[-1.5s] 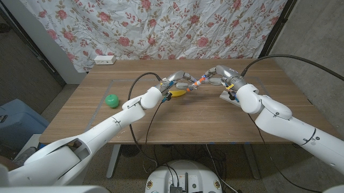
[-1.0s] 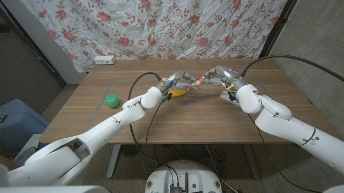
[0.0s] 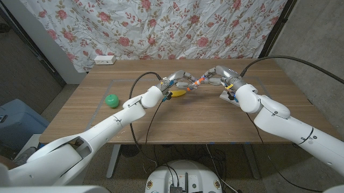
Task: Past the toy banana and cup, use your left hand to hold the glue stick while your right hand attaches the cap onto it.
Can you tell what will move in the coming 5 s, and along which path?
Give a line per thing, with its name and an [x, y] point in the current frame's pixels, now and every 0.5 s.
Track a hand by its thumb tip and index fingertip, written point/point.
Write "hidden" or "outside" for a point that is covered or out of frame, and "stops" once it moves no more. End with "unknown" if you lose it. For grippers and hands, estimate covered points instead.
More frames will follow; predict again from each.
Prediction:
right robot hand: [202, 81]/[203, 77] [202, 82]/[203, 77] [203, 82]/[203, 77] [202, 82]/[203, 77] [201, 82]/[202, 78] [201, 83]/[201, 77] [201, 82]/[201, 76] [201, 82]/[201, 75] [201, 81]/[202, 73] [202, 80]/[203, 71] [203, 77]/[205, 69]

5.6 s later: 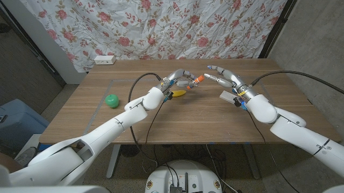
right robot hand: [204, 75]/[207, 66] [205, 76]/[208, 68] [204, 78]/[207, 70] [201, 79]/[205, 72] [198, 80]/[202, 74] [196, 81]/[201, 75] [195, 82]/[200, 75] stops

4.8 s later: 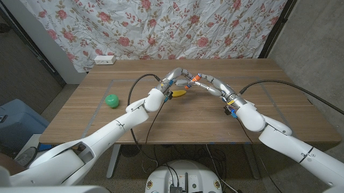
orange glue stick: [192, 83] [192, 83] [192, 83] [191, 84] [191, 84] [190, 85] [188, 87] [184, 89] [181, 90] [178, 93] [176, 95]
orange glue stick cap: [198, 77] [197, 77] [198, 77] [198, 78] [197, 79] [196, 80] [194, 83] [192, 86] [188, 88] [185, 92] [183, 96]
left robot hand: [191, 85]/[193, 78] [191, 85]/[193, 78] [191, 85]/[193, 79] [191, 85]/[193, 79] [191, 86]/[193, 80] [189, 86]/[192, 81] [186, 88]/[189, 83] [183, 90]/[187, 85] [179, 91]/[183, 86] [178, 95]/[181, 89] [177, 98]/[179, 92]
right robot hand: [195, 83]/[198, 75] [195, 82]/[197, 75] [196, 81]/[198, 75] [197, 80]/[199, 75] [199, 78]/[201, 72] [203, 75]/[204, 70] [207, 72]/[208, 69] [213, 70]/[213, 68] [219, 76]/[216, 67] [219, 77]/[219, 66] [219, 78]/[222, 65]

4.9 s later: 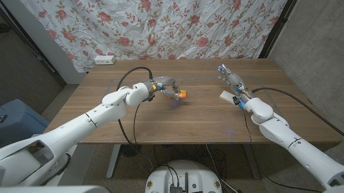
orange glue stick: [176, 95] [175, 98] [173, 100] [172, 103] [171, 105] [171, 105] [170, 106] stops
orange glue stick cap: [183, 95] [182, 98] [180, 101] [178, 104] [177, 106] stops
left robot hand: [177, 98]/[179, 92] [175, 100]/[177, 94] [173, 103]/[176, 97] [172, 106]/[174, 99] [170, 108]/[174, 101] [170, 108]/[173, 101] [170, 108]/[173, 101] [169, 109]/[174, 101] [170, 110]/[175, 101] [172, 107]/[175, 97] [171, 99]/[173, 90]
right robot hand: [219, 78]/[221, 65] [219, 79]/[223, 65] [218, 79]/[225, 66] [218, 80]/[226, 67] [217, 81]/[227, 68] [216, 82]/[226, 69] [216, 83]/[225, 70] [216, 83]/[225, 70] [216, 84]/[226, 70] [217, 84]/[227, 70] [219, 83]/[228, 69]

